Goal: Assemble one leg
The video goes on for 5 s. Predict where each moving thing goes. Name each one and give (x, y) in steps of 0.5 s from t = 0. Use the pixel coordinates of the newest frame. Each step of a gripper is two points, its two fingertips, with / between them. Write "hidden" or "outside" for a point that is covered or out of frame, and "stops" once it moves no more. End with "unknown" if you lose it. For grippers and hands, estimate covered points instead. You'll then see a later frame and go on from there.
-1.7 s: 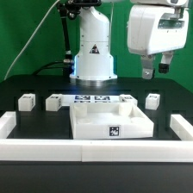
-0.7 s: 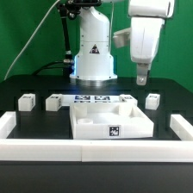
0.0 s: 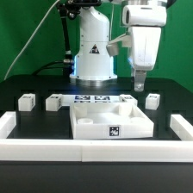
white square tabletop: (110, 120) (110, 120) (110, 120) (110, 120) (110, 120) (110, 120) (110, 121) (117, 124) (130, 128) (141, 131) (143, 132)
gripper: (138, 90)/(135, 85) (118, 96)/(112, 91) (115, 99)/(108, 94) (109, 108)/(104, 102) (111, 114)/(107, 108) (109, 112)/(108, 110) (108, 111)/(108, 111) (116, 114)/(116, 113) (131, 118)/(131, 117) (139, 121)/(139, 120) (141, 124)/(137, 117)

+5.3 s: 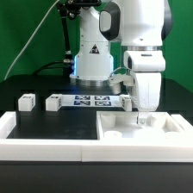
gripper: (142, 125)/(136, 117) (142, 119)/(137, 111) (143, 93)/(139, 89) (137, 95)/(144, 91) (133, 95)/(154, 92) (131, 97)/(157, 95) (130, 96)/(155, 96) (132, 96)/(157, 96) (139, 93)/(164, 93) (137, 92)/(161, 93) (138, 96)/(162, 98)

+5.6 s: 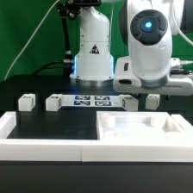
white table leg with markers: (153, 101) (152, 101) (152, 101) (150, 94) (152, 82) (148, 84) (148, 82) (153, 80) (161, 79) (170, 78) (182, 83)
gripper: (142, 97)/(166, 98) (141, 100)/(164, 102) (147, 101)/(158, 101) (145, 95)/(156, 95) (147, 79)/(159, 78) (143, 85)/(155, 84) (142, 74)/(154, 73) (146, 76)/(158, 75) (151, 73)/(163, 72) (163, 71)/(177, 70) (176, 76)/(190, 75)

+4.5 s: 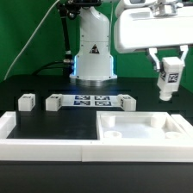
white table leg with markers: (170, 78) (182, 83) (182, 88) (179, 99) (176, 112) (177, 119) stops
gripper: (163, 71)/(177, 70) (176, 76)/(190, 75) (171, 82)/(185, 81) (169, 91)/(184, 90) (168, 102)/(183, 101) (169, 112)/(183, 111) (161, 114)/(191, 111) (159, 113)/(191, 109) (161, 96)/outside (158, 104)/(191, 98) (163, 106)/outside

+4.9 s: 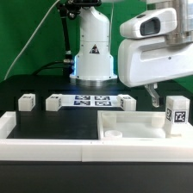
white table leg with markers: (177, 119) (177, 119) (178, 119) (180, 119) (181, 119) stops
gripper: (162, 106)/outside (171, 104)/(186, 100) (173, 103)/(190, 101) (174, 103)/(190, 103) (176, 102)/(190, 103) (166, 100)/outside (167, 104)/outside (172, 107)/outside (172, 108)/outside (178, 107)/(191, 105) (175, 106)/(191, 105)

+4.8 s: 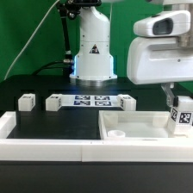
gripper: (177, 106)/(191, 105) (175, 107)/(191, 107) (176, 106)/(190, 109) (176, 106)/(191, 110) (169, 104)/outside (165, 110)/outside (167, 111)/outside (174, 111)/outside (176, 109)/(191, 110) (173, 111)/(189, 113) (175, 109)/(186, 113)

